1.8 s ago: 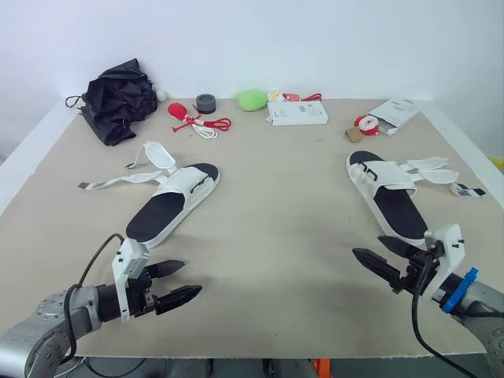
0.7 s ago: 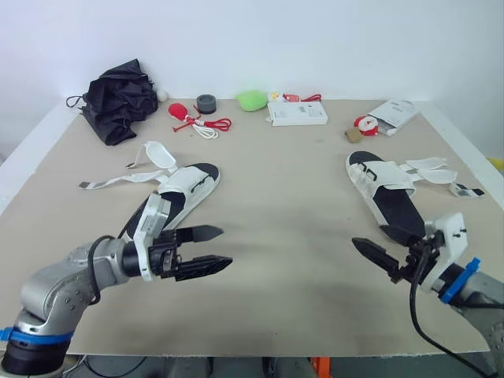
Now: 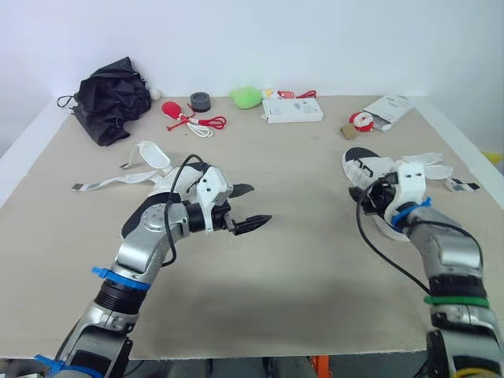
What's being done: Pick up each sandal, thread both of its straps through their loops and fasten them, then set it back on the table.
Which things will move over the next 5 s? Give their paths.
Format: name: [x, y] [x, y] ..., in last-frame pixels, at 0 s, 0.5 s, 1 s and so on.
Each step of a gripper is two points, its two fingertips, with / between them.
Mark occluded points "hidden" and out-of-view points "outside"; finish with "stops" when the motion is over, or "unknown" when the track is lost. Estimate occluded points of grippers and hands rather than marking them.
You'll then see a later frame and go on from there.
white and black strap sandal: [383, 191] [386, 188] [345, 211] [298, 229] [286, 230] [285, 230] [287, 231] [286, 231] [287, 232] [293, 236] [290, 236]
left gripper: [254, 188]/[272, 217] [249, 175]/[270, 199] [232, 185]/[247, 215] [225, 202]/[231, 236] [229, 218]/[233, 238] [237, 232]/[239, 235] [247, 236]/[247, 240] [245, 238]/[245, 242] [245, 239]/[245, 243] stops
right gripper: [349, 190]/[374, 181] [358, 176]/[370, 172] [320, 214]/[335, 207] [285, 248]/[297, 235] [275, 252]/[287, 238] [273, 254]/[286, 239] [274, 254]/[287, 239] [295, 253]/[298, 227] [304, 244]/[303, 212] [277, 202]/[289, 188] [286, 183]/[297, 173]

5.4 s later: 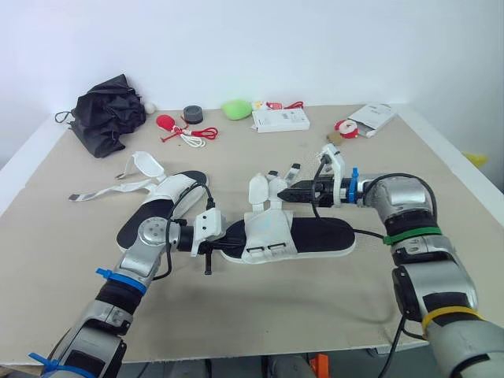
white and black strap sandal: [287, 235] [285, 235] [285, 235] [285, 235] [287, 237] [291, 239] [293, 240] stops
left gripper: [245, 242]/[245, 246] [243, 242]/[243, 246] [243, 243]/[243, 247] [244, 243]/[244, 247] [246, 244]/[246, 248] [248, 246]/[248, 250] [251, 246]/[251, 250] stops
right gripper: [277, 195]/[287, 187] [260, 181]/[267, 177] [257, 164]/[261, 162] [260, 157]/[264, 155] [261, 170]/[264, 170] [261, 197]/[263, 199] [279, 216]/[279, 205] [309, 230]/[307, 195] [300, 251]/[300, 215] [264, 275]/[270, 254] [251, 280]/[259, 271]

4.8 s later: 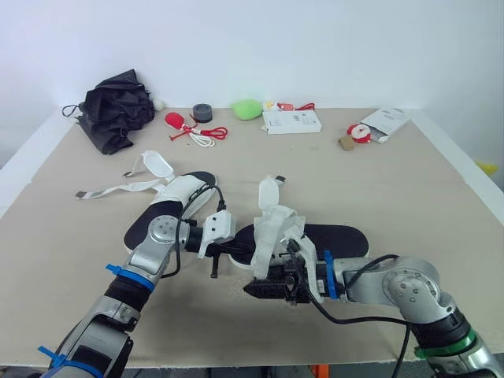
white and black strap sandal: [296, 241] [296, 242] [304, 244] stops
right gripper: [243, 289]/[252, 277] [263, 268]/[268, 262] [281, 222]/[284, 219] [286, 245]/[289, 242] [291, 258]/[295, 254] [290, 264]/[298, 240] [295, 245]/[302, 221] [288, 235]/[292, 226] [282, 250]/[284, 247] [285, 265]/[289, 258] [290, 279]/[296, 264]

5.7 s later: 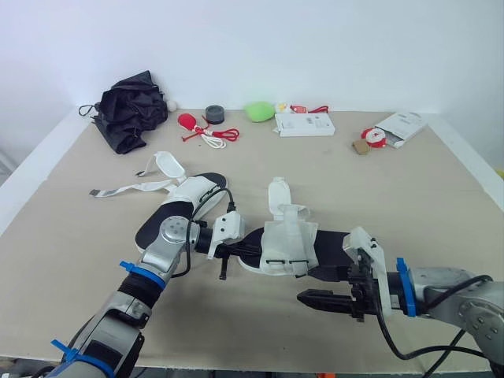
right gripper: [297, 297]/[306, 272] [305, 298]/[313, 274] [288, 292]/[293, 287] [289, 315]/[292, 310] [285, 267]/[287, 263] [278, 229]/[281, 226] [276, 225]/[280, 221] [278, 219]/[285, 212] [280, 215]/[293, 204] [284, 208]/[294, 198] [290, 202]/[294, 198]

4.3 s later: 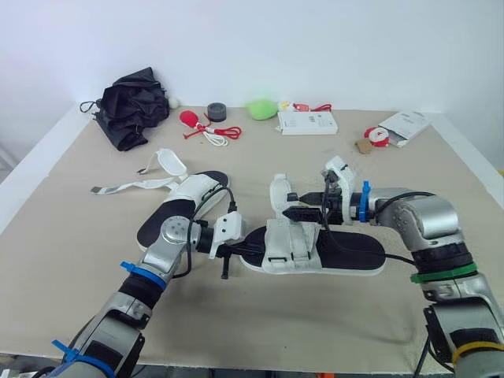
right gripper: [282, 213]/[297, 198] [287, 202]/[290, 198] [296, 202]/[299, 198] [298, 201]/[300, 197] [297, 201]/[301, 196] [296, 201]/[303, 195] [298, 200]/[304, 194] [301, 198]/[305, 194] [298, 198]/[302, 195] [295, 198]/[299, 194] [299, 195]/[302, 192]

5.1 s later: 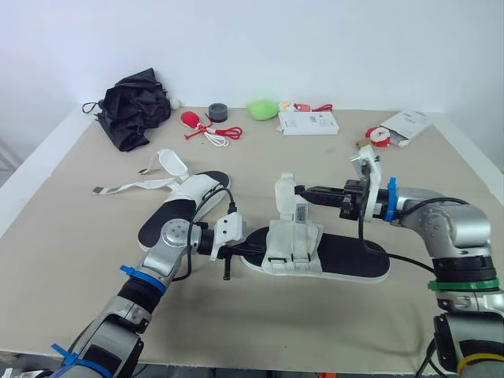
right gripper: [299, 195]/[302, 191] [315, 203]/[317, 200] [310, 224]/[313, 221] [314, 197]/[324, 195] [286, 198]/[295, 195] [257, 199]/[266, 195] [261, 186]/[267, 182] [265, 173]/[268, 170] [260, 206]/[262, 203] [257, 247]/[259, 232] [266, 262]/[267, 229]

